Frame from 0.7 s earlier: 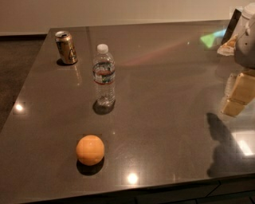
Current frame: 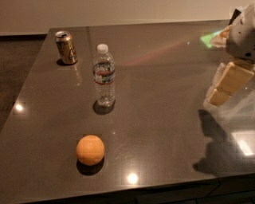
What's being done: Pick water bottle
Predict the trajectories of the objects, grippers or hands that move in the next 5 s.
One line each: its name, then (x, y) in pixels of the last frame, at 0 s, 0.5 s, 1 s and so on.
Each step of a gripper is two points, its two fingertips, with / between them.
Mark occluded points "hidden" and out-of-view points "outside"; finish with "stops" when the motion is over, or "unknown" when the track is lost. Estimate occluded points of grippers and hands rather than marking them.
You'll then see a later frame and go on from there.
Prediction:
clear plastic water bottle: (104, 76) (104, 76) (104, 76) (104, 76) (104, 76) (104, 76) (104, 76) (104, 76) (109, 70) (118, 59) (129, 43)
robot gripper: (207, 107)/(210, 42) (177, 93)/(189, 35) (153, 86)/(170, 34) (132, 82)/(152, 36) (115, 81)/(137, 38) (101, 82)/(124, 39) (92, 84)/(115, 41) (91, 80)/(106, 56) (98, 70)/(109, 57) (107, 58)/(118, 45) (118, 41)/(128, 29)

